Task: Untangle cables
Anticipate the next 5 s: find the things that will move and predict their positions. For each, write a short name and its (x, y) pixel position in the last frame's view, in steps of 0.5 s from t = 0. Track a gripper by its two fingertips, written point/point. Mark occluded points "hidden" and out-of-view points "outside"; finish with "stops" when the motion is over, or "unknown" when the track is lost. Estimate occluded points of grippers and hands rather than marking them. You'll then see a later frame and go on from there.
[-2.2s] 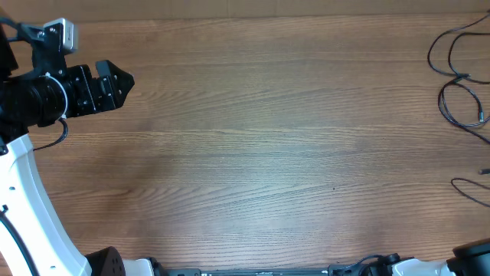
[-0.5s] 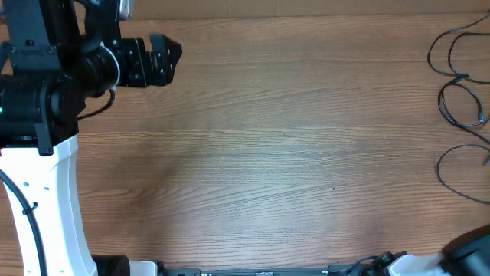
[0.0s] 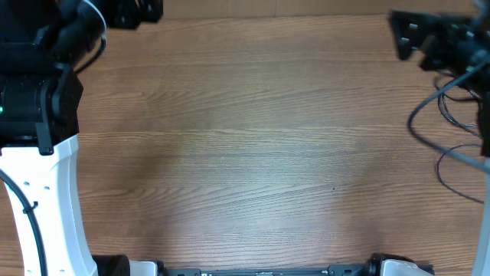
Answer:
robot's left gripper: outside outside (61, 56)/(133, 59) (18, 134)/(100, 141) (27, 132)/(106, 141) (30, 133)/(108, 141) (22, 136)/(99, 137) (22, 137)/(99, 137) (22, 137)/(98, 137) (55, 138)/(122, 143) outside
robot's right gripper: (388, 14)/(432, 11) outside (415, 119)/(487, 101) (436, 267)/outside (479, 263)/outside (382, 191)/(446, 168) (400, 144)/(441, 144) (377, 146)/(412, 151) (369, 150)/(402, 157) stops

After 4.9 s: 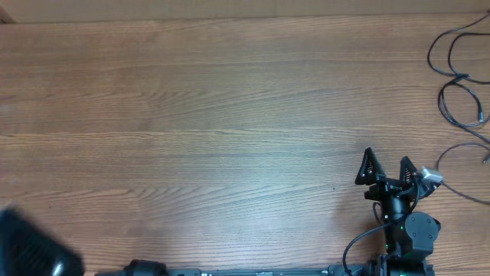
robot's left gripper: outside outside/(31, 258) (66, 174)/(133, 181) (114, 150)/(160, 151) (127, 162)/(168, 160) stops
robot's right gripper: (369, 150)/(402, 157) (369, 150)/(402, 157) (369, 150)/(402, 158) (369, 150)/(402, 158) (369, 150)/(402, 158) (369, 150)/(402, 158) (369, 149)/(403, 156) (353, 154)/(393, 152) stops

